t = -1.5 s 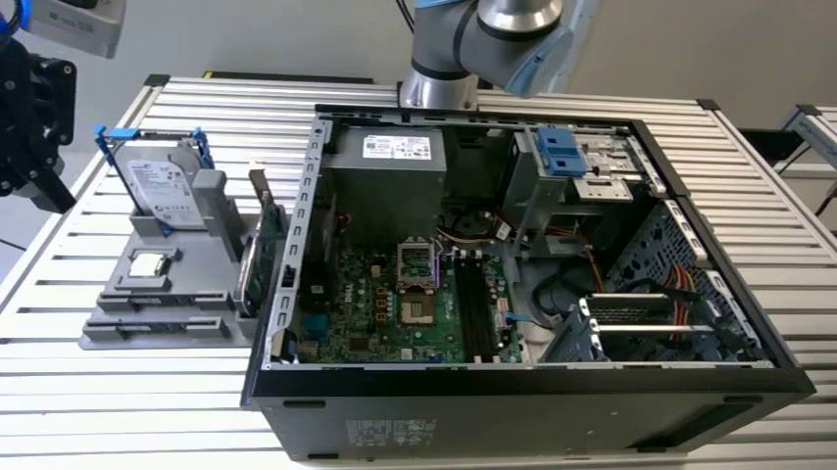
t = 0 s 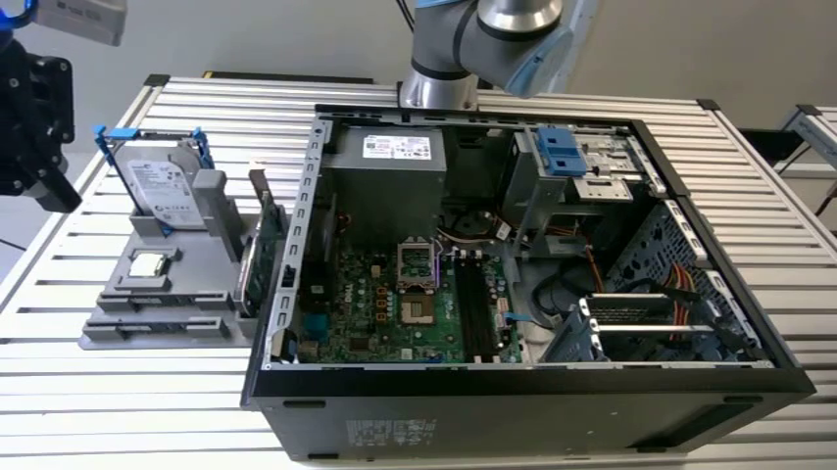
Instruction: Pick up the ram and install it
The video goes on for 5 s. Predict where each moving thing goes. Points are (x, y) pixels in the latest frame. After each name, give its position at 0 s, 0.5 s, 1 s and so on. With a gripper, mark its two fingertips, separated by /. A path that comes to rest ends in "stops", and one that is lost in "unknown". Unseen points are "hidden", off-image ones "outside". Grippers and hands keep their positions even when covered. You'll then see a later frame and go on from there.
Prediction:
gripper: (66, 205)/(66, 205) (67, 205)/(67, 205) (68, 205)/(68, 205) (69, 205)/(69, 205) (69, 205)/(69, 205) (69, 205)/(69, 205) (81, 155)/(35, 238) (81, 155)/(35, 238) (81, 155)/(35, 238) (80, 156)/(34, 238) (84, 161)/(39, 243)

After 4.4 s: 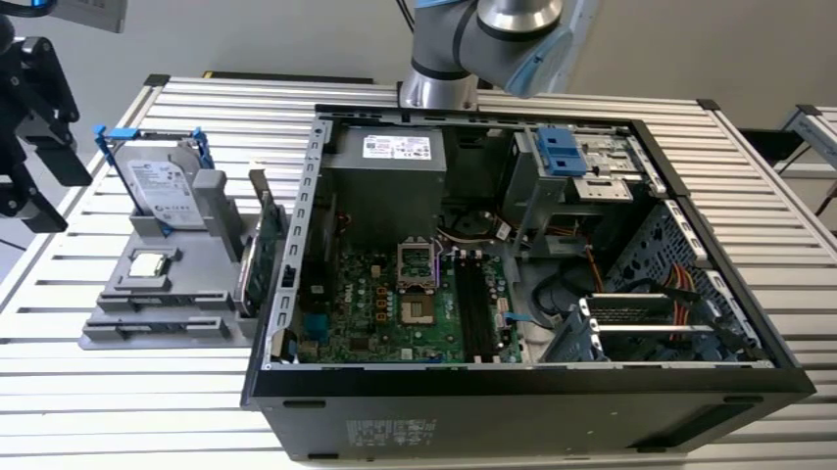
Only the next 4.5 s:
gripper: (80, 156)/(34, 238) (83, 160)/(38, 242) (85, 164)/(42, 246) (87, 167)/(43, 248) (87, 169)/(44, 250) (87, 169)/(44, 250) (87, 170)/(44, 251) (89, 172)/(47, 253) (91, 176)/(49, 256) (92, 178)/(51, 258)

